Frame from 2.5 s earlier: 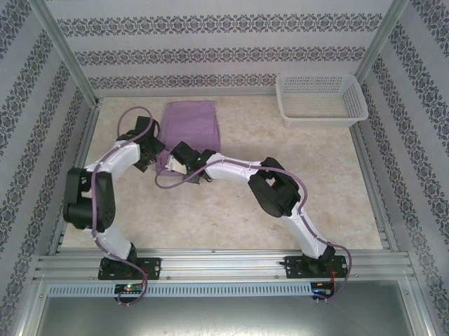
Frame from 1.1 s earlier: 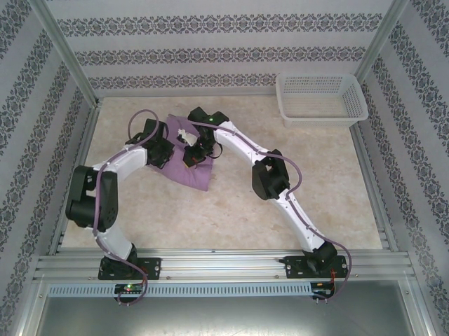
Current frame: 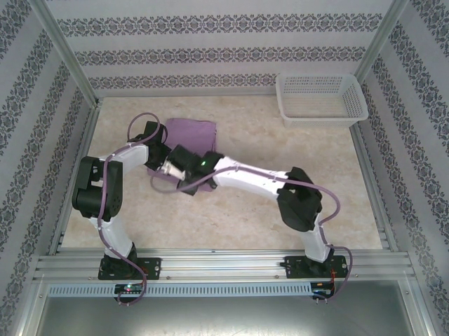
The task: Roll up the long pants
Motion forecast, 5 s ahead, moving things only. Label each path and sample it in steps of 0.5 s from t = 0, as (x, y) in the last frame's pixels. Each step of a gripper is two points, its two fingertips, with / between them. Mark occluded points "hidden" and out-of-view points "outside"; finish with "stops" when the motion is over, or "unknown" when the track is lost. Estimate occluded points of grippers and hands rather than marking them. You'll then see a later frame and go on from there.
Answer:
purple long pants: (185, 153) (183, 148) (181, 142) (180, 162) (174, 171) (172, 171) (172, 171) (171, 172) (173, 167) (171, 157) (173, 146)
robot's left gripper: (163, 159)/(163, 159) (161, 160)/(161, 160) (158, 161)/(162, 156) (135, 140)/(147, 122) (147, 148)/(147, 148) (138, 136)/(138, 136) (164, 151)/(164, 151) (163, 154)/(163, 154) (165, 156)/(165, 156) (163, 152)/(163, 152) (155, 139)/(158, 135)
robot's right gripper: (186, 185)/(193, 168) (185, 182)/(187, 164) (193, 163)/(193, 162) (192, 177)/(192, 176) (183, 168)/(183, 167) (185, 168)/(185, 167) (183, 173)/(192, 161) (183, 179)/(193, 158) (176, 195)/(177, 172) (170, 174)/(170, 155) (176, 159)/(176, 158)

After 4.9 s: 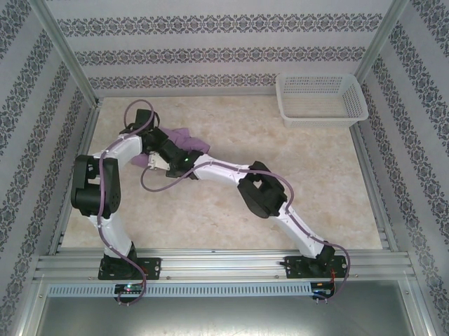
purple long pants: (169, 150) (190, 133) (224, 106) (270, 75) (335, 60) (303, 82) (328, 93) (331, 99) (312, 102) (323, 106) (322, 106)
robot's left gripper: (163, 144)/(163, 144) (114, 109)/(123, 86) (127, 134)/(135, 116) (131, 135)/(139, 119) (136, 131)/(143, 116) (139, 137)/(146, 121) (142, 141)/(148, 126) (143, 140)/(149, 126) (144, 144)/(150, 130) (143, 150)/(152, 130) (134, 124)/(148, 107)
robot's right gripper: (174, 162)/(174, 160) (199, 139)/(200, 137) (219, 96)/(220, 95) (277, 69)/(279, 68) (340, 51)/(342, 51) (307, 81)/(310, 81) (333, 84)/(336, 83) (324, 93)/(326, 92) (295, 106)/(297, 106) (300, 113)/(320, 115) (296, 61)/(323, 63)

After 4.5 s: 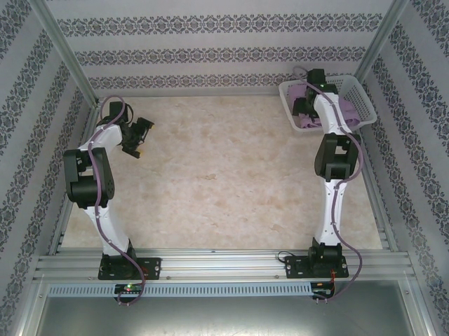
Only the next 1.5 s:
robot's left gripper: (143, 150)/(152, 130) (134, 124)/(148, 107) (115, 166)/(137, 157) (117, 164)/(140, 157)
robot's right gripper: (300, 112)/(320, 115) (296, 62)/(323, 64) (292, 163)/(316, 163) (291, 153)/(315, 154)

